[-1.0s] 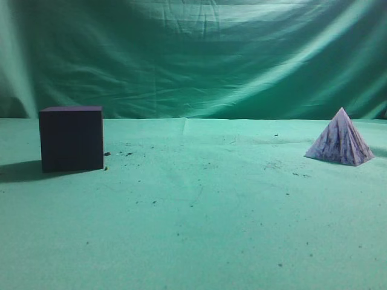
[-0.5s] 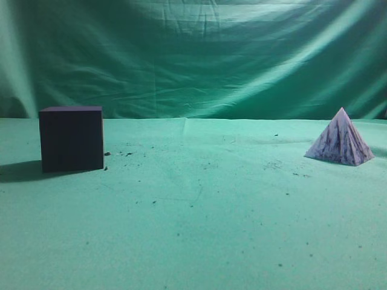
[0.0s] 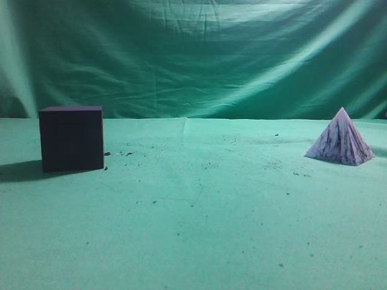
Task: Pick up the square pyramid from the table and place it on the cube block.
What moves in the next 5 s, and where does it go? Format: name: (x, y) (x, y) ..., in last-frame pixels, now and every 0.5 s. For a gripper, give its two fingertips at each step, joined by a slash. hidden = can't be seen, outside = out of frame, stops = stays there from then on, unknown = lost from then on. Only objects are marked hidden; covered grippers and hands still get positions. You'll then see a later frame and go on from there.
marbled white square pyramid: (340, 143) (340, 143) (340, 143) (340, 143) (340, 143) (335, 142) (315, 114) (284, 64) (122, 33) (80, 76) (75, 86)
black two-finger gripper: outside outside outside (327, 57)/(386, 51) (316, 116)/(378, 110) (314, 155)/(365, 147) (298, 132)/(341, 123) (270, 81)/(308, 70) (101, 44)/(152, 45) (55, 88)/(112, 87) (29, 74)/(115, 78)

